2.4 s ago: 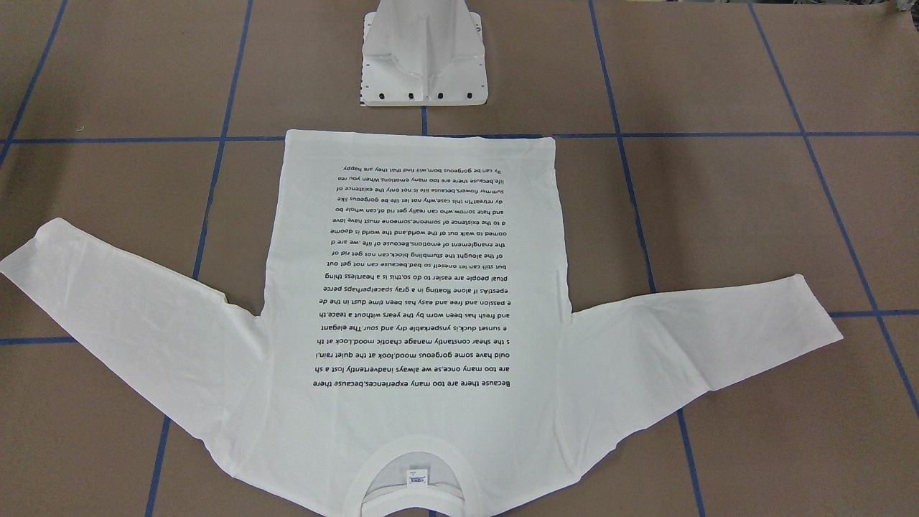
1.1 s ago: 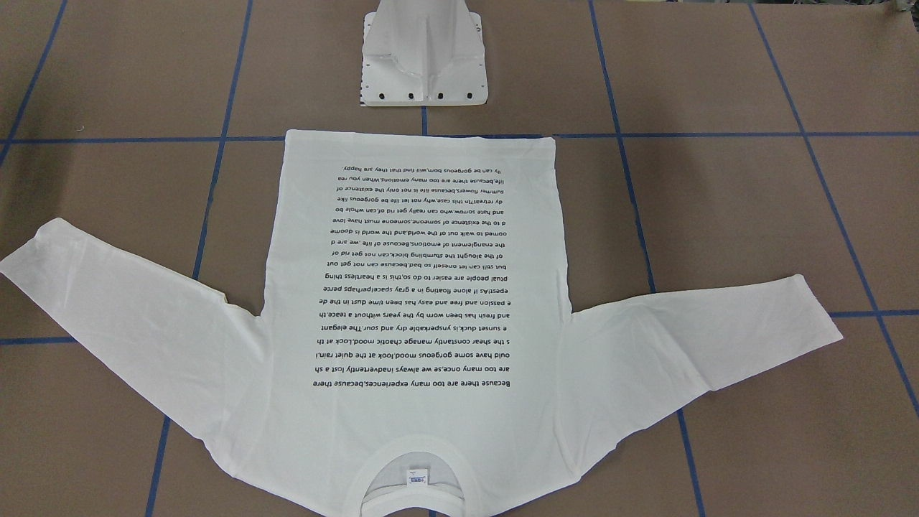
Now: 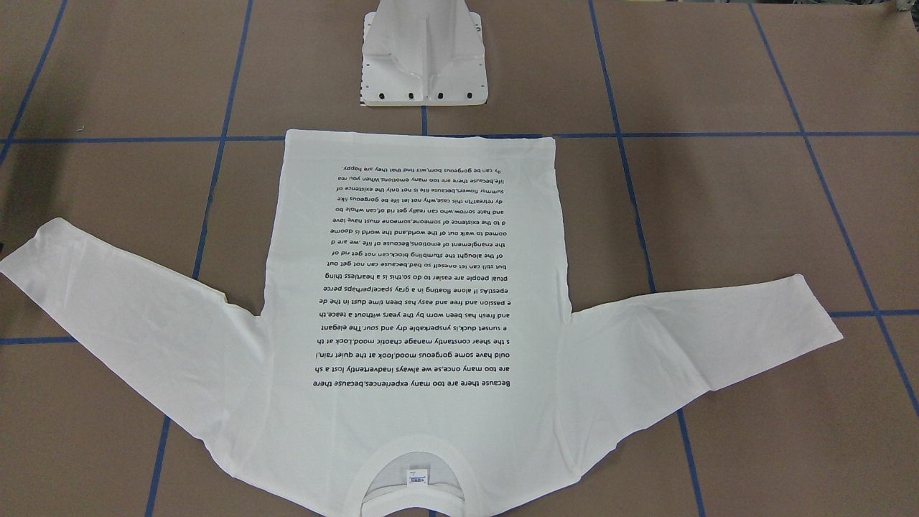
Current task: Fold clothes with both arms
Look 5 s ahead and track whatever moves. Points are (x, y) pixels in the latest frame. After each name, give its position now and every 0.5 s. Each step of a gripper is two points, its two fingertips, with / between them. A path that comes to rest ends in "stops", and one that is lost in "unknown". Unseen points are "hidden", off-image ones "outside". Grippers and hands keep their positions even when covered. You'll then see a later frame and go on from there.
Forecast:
white long-sleeve printed shirt: (416, 332) (416, 332) (416, 332) (416, 332) (416, 332) (416, 332) (425, 334) (436, 336) (446, 337) stops
robot's right gripper: (10, 249)/outside (37, 251)/outside (41, 251)/outside (39, 253)/(1, 261) (32, 264)/(18, 267) (25, 264)/(24, 265) (74, 251)/(73, 251) (178, 274)/(178, 275) (355, 279)/(354, 279) (477, 282)/(476, 283) (501, 301)/(500, 301)

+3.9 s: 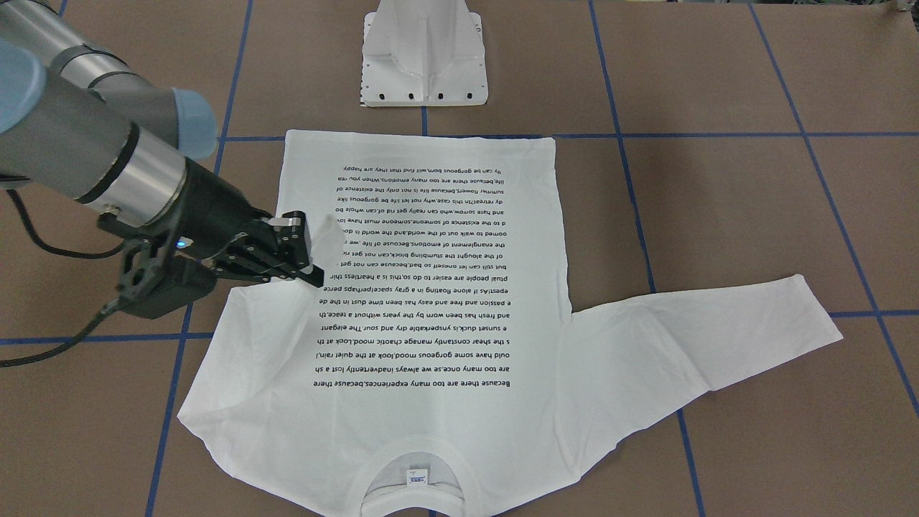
robot's left gripper: outside outside outside outside outside outside outside/(906, 237) (902, 266)/(853, 269) (867, 298)/(820, 300) (855, 311)/(811, 312) (844, 313)/(804, 315)
robot's right gripper: (324, 281)/(323, 281) (473, 278)/(472, 279) (496, 300)/(495, 300) (531, 309)/(530, 309) (572, 306)/(542, 316) (582, 293)/(525, 309) (500, 283)/(438, 292) (332, 268)/(266, 278) (210, 247)/(136, 260) (180, 238)/(107, 251) (180, 238)/(106, 251)

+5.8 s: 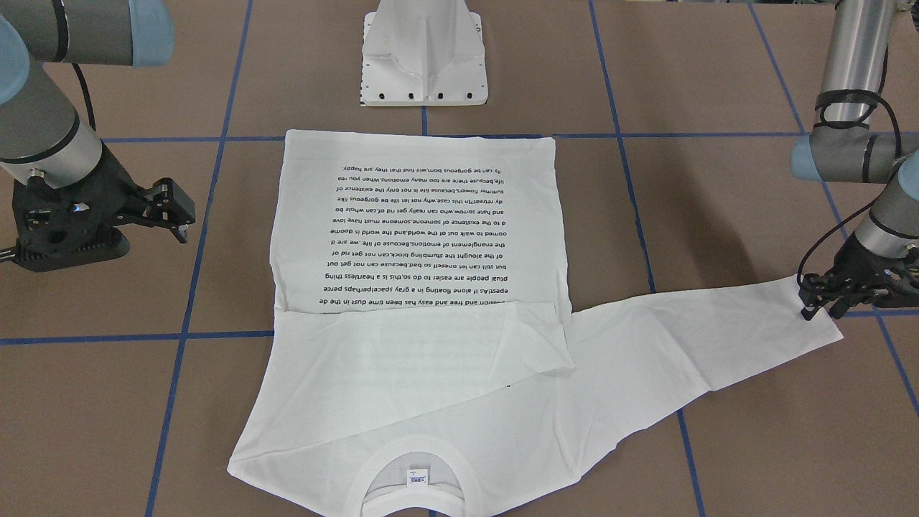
white long-sleeve printed shirt: (454, 336) (455, 336) (456, 336) (449, 336) (442, 336) (435, 335) (427, 333) (419, 331) stops
robot's left gripper: (833, 316)/(805, 317) (832, 315)/(805, 316) (820, 316)/(813, 316) (802, 310)/(800, 310) (760, 315)/(758, 315) (627, 295)/(624, 295) (480, 226)/(477, 226) (424, 201)/(421, 201) (376, 267)/(373, 267) (345, 263)/(343, 262) (333, 245)/(331, 245)
robot's right gripper: (181, 237)/(107, 250) (180, 233)/(106, 246) (180, 233)/(106, 246) (176, 233)/(102, 246) (149, 216)/(77, 225) (115, 207)/(47, 216) (96, 209)/(30, 217) (92, 213)/(25, 220) stops

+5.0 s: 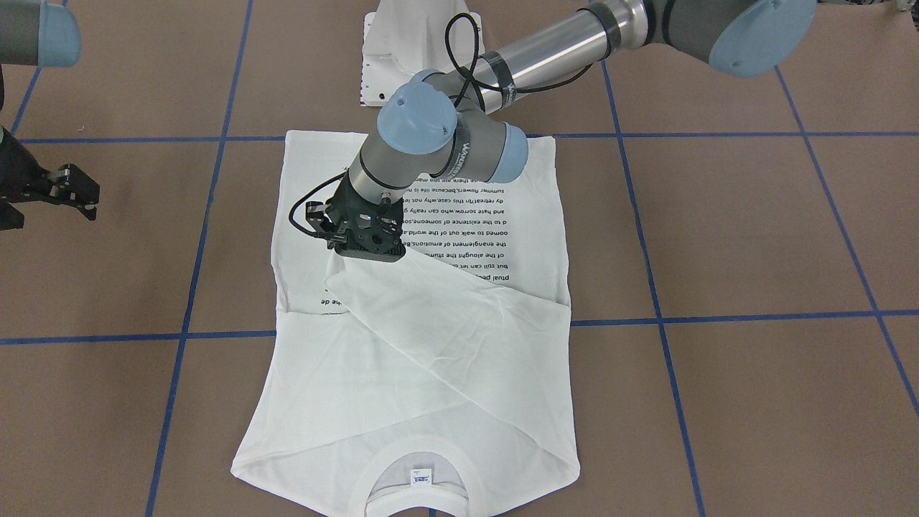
robot's left gripper: (333, 245)/(331, 245) (335, 244)/(316, 240) (362, 237)/(311, 227) (440, 216)/(390, 207) (533, 187)/(483, 176) (570, 179)/(520, 166) (576, 178)/(526, 166) stops
robot's right gripper: (91, 215)/(24, 222) (90, 218)/(23, 225) (99, 217)/(34, 226) (153, 212)/(95, 220) (246, 181)/(195, 185) (302, 147)/(255, 150) (312, 138)/(269, 139) (308, 140)/(272, 141) (304, 140)/(280, 141) (303, 140)/(285, 140) (298, 137)/(295, 137)

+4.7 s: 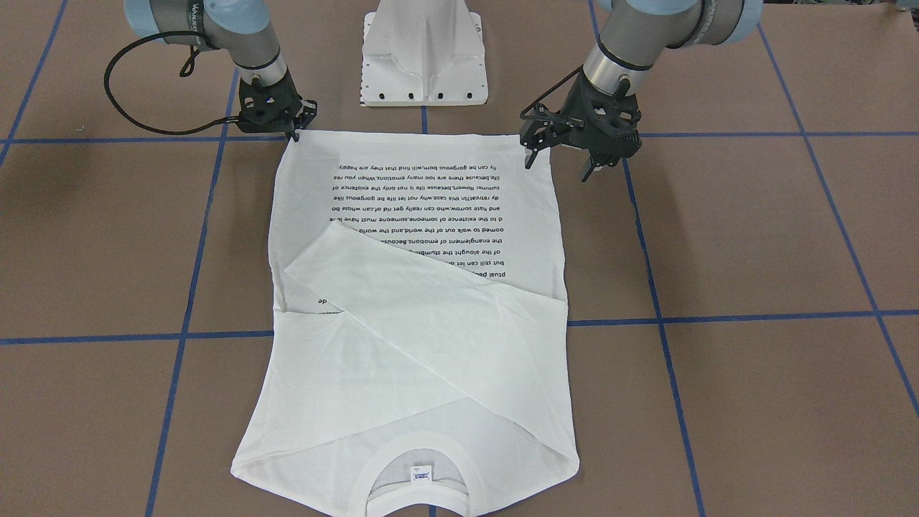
robot's left gripper: (579, 179)/(528, 167) (585, 180)/(535, 170) (597, 155)/(551, 151) (571, 135)/(530, 136) (563, 141)/(526, 144) (559, 142)/(527, 145) (556, 142)/(529, 145) (555, 143)/(531, 145) (543, 143)/(534, 144) (532, 137)/(530, 137) (533, 106)/(530, 106)

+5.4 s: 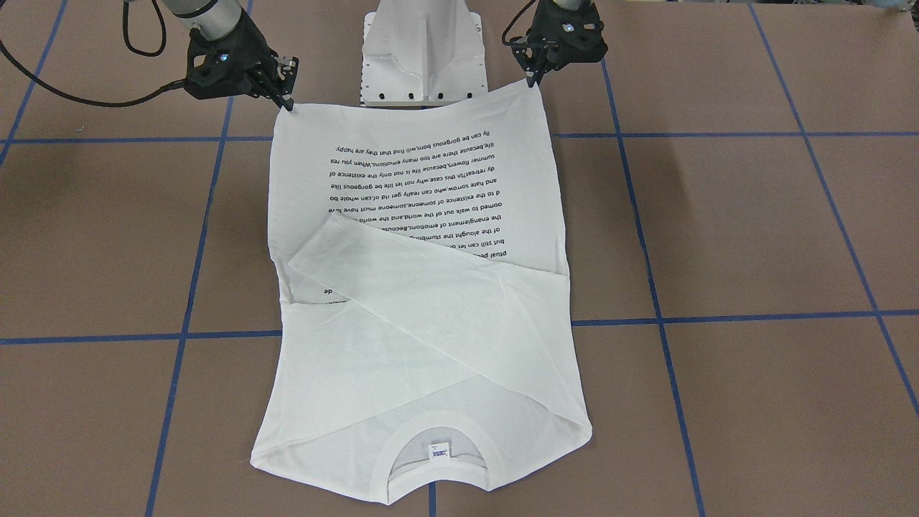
white long-sleeve printed shirt: (421, 297) (425, 272) (429, 246) (433, 238) (437, 269) (438, 285) (438, 290) (439, 295) (441, 298) stops
robot's left gripper: (532, 81)/(530, 81) (536, 32)/(533, 32) (531, 11)/(528, 10) (546, 52)/(544, 52) (582, 102)/(579, 102) (579, 145)/(577, 146) (611, 208)/(608, 208) (607, 232)/(605, 233) (607, 266)/(605, 266) (607, 302)/(605, 303) (607, 323)/(605, 324)
robot's right gripper: (288, 102)/(286, 102) (285, 53)/(283, 53) (290, 49)/(287, 50) (288, 96)/(285, 97) (278, 155)/(276, 156) (279, 176)/(277, 176) (275, 191)/(272, 191) (278, 226)/(276, 226) (280, 263)/(277, 263) (291, 299)/(288, 298) (293, 320)/(290, 319)

